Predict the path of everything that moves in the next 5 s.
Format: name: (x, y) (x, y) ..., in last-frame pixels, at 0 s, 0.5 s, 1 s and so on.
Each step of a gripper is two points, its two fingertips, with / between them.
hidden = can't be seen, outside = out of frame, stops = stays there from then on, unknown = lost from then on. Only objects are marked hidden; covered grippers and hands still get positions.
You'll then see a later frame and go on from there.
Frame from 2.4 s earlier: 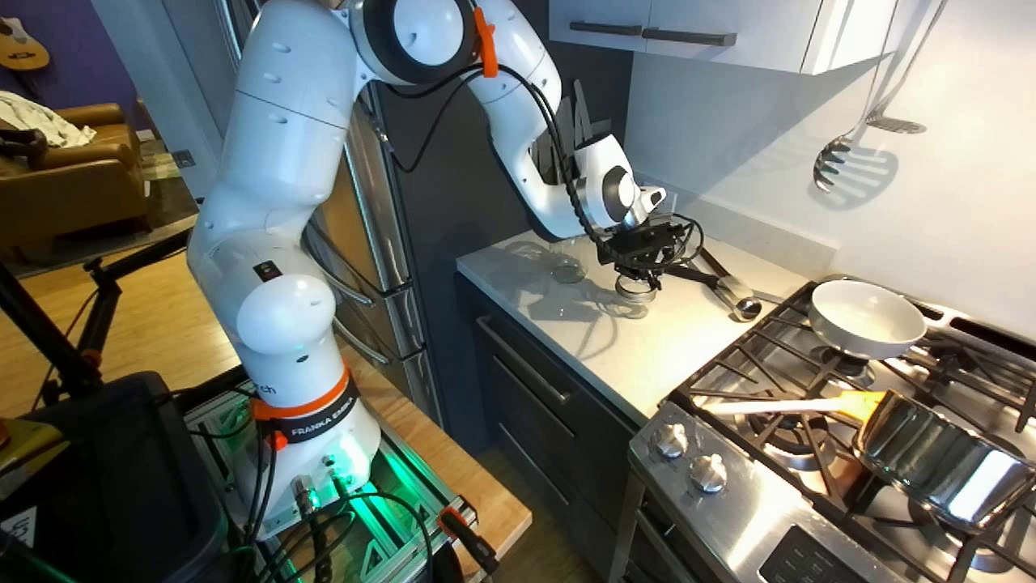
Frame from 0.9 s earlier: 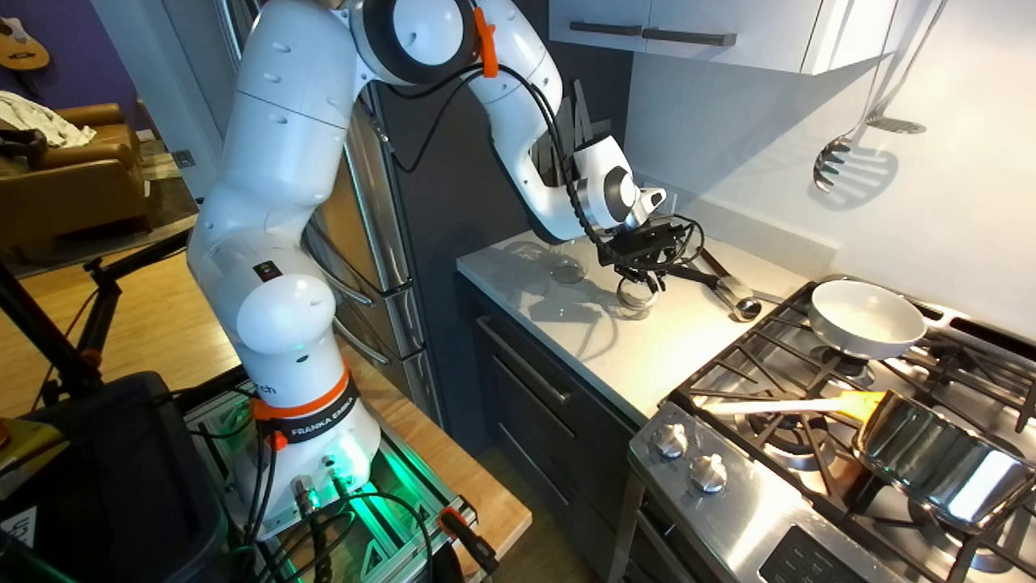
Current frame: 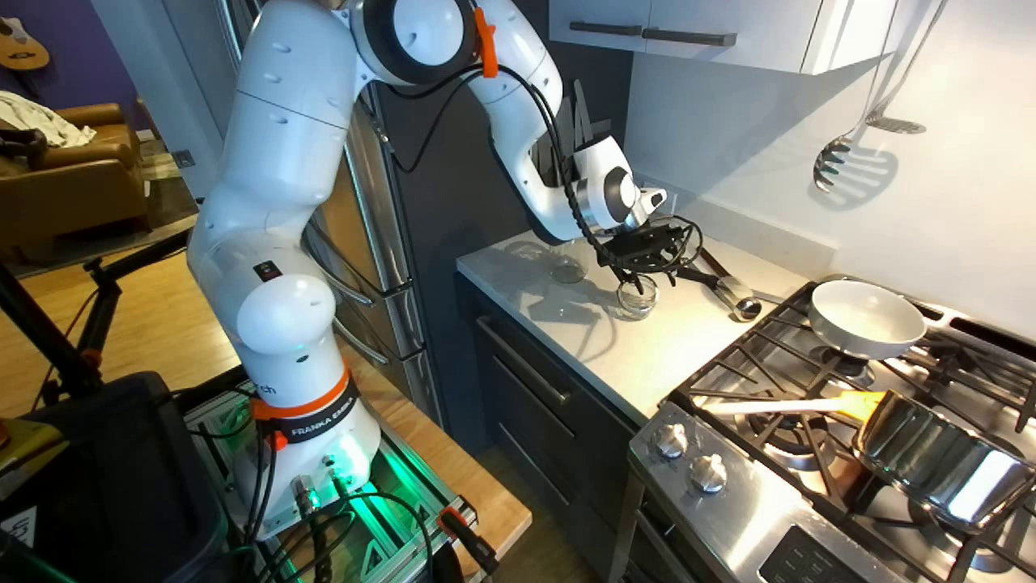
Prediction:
gripper: (673, 284)/(644, 292) (677, 276)/(639, 287) (678, 271)/(640, 281) (679, 271)/(641, 281) (682, 273)/(643, 283) (686, 271)/(647, 280) stops

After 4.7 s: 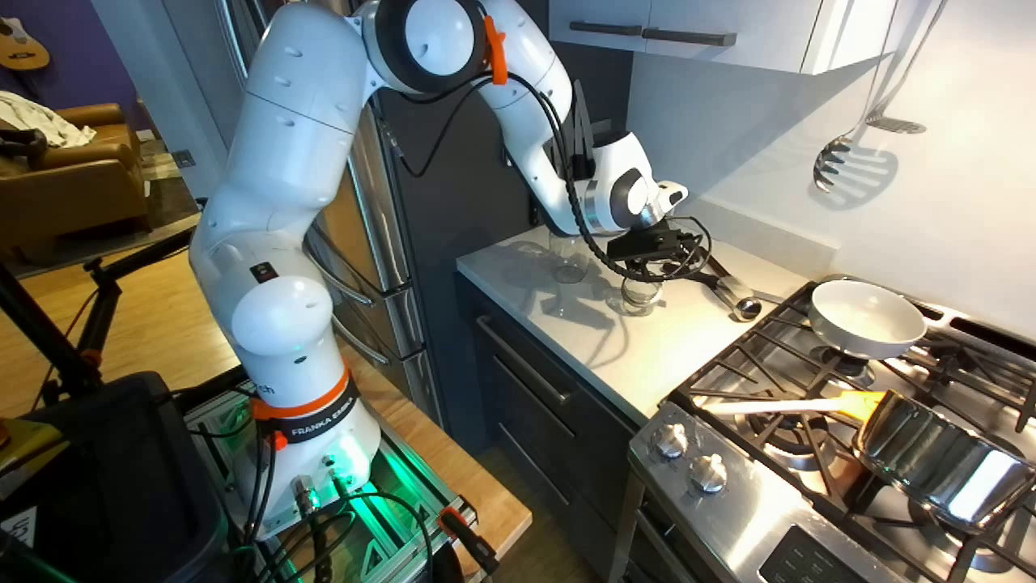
gripper: (690, 276)/(651, 281) (693, 271)/(654, 276) (692, 264)/(653, 269) (683, 264)/(645, 268) (685, 265)/(647, 268) (691, 259)/(652, 263) (686, 261)/(647, 264) (686, 262)/(647, 265) (682, 256)/(642, 259) (670, 243)/(627, 243) (654, 212)/(610, 209)

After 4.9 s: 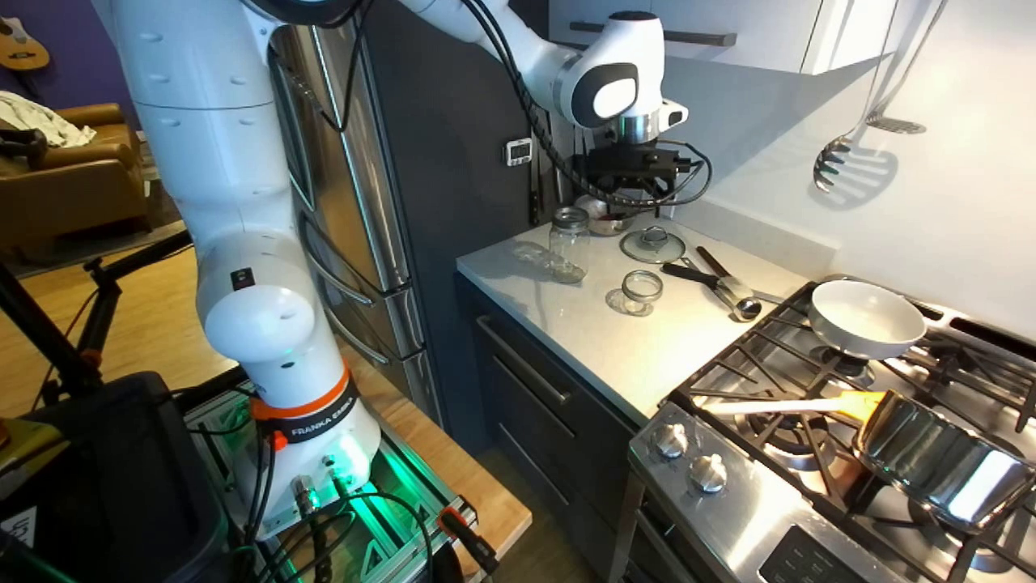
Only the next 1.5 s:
gripper: (657, 216)/(613, 214) (645, 193)/(600, 190) (644, 180)/(600, 177) (643, 180)/(599, 177)

